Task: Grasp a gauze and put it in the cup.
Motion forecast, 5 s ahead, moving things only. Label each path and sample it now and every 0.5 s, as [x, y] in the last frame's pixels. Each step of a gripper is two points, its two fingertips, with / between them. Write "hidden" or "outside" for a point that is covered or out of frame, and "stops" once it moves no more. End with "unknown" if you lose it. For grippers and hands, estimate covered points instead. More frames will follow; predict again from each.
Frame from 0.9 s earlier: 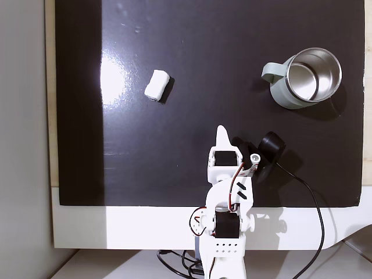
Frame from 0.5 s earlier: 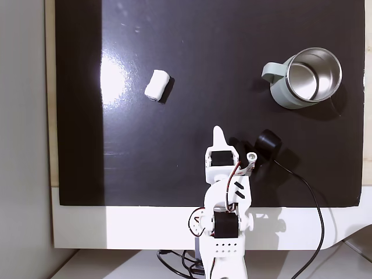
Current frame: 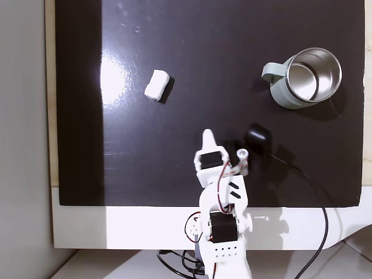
gripper: [210, 128]/[210, 128] [191, 101]/[191, 100] [181, 96]/[159, 80] [169, 94]/[148, 82] [167, 93]/[154, 84] [165, 91]/[161, 89] [194, 58]/[191, 54] [332, 64]/[333, 58] [337, 78]/[337, 73] [321, 81]/[320, 74] [318, 83]/[314, 55]

